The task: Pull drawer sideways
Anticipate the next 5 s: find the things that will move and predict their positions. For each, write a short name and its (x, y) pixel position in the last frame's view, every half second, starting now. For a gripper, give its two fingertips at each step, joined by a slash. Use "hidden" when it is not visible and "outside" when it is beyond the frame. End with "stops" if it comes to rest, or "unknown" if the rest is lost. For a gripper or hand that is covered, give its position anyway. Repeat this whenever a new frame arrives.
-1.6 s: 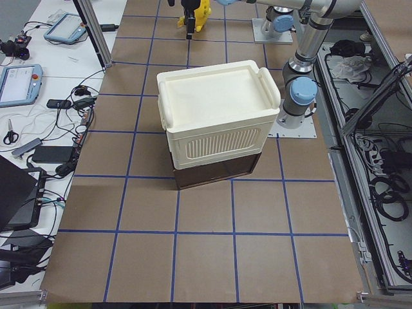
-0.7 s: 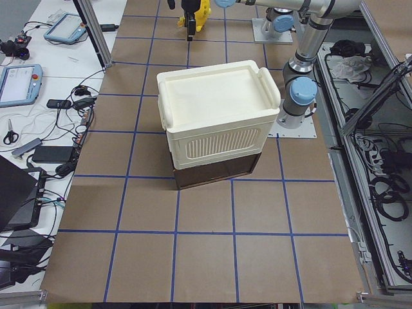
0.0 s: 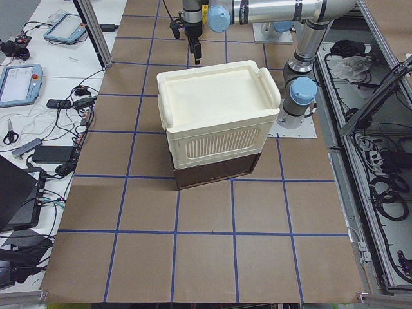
black two-finger gripper: (198, 64)/(193, 54) (197, 76)/(193, 67) (196, 89)/(192, 79) (194, 100)/(191, 90) (190, 107)/(188, 97) (189, 107)/(187, 97) (189, 106)/(187, 96) (188, 104)/(186, 95) (186, 100)/(185, 90) stops

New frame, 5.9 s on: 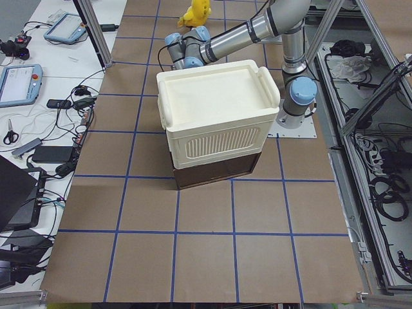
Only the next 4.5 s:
black two-finger gripper: (184, 102)/(183, 93) (186, 91)/(185, 82) (188, 80)/(187, 70) (190, 72)/(188, 65) (193, 64)/(191, 56) (196, 54)/(195, 46) (199, 45)/(199, 35) (199, 43)/(198, 34) (198, 42)/(197, 32) (196, 40)/(196, 31)

